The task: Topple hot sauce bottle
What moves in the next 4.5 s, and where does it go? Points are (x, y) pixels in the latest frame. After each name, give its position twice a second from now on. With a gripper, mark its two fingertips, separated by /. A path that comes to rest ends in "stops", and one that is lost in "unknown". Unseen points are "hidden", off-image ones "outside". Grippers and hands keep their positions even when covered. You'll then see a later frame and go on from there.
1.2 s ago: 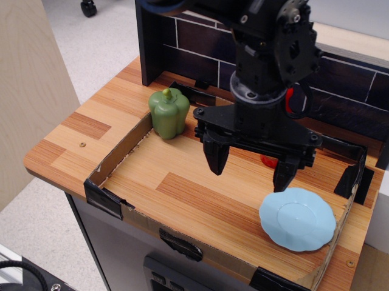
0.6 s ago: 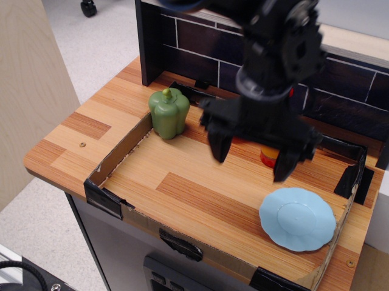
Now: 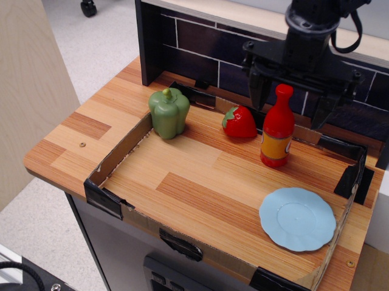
red hot sauce bottle: (278, 129) (278, 129) (278, 129) (280, 129) (277, 133) (271, 141) (252, 152) (232, 164) (231, 170) (234, 170)
black robot gripper: (257, 109)/(315, 128) (253, 102)/(307, 125) (255, 100)/(307, 123) (264, 103)/(295, 118) (260, 113)/(280, 125) (246, 128)/(262, 139) (211, 160)/(224, 172) (176, 191)/(187, 205) (166, 198)/(185, 220) (164, 189)/(192, 222)

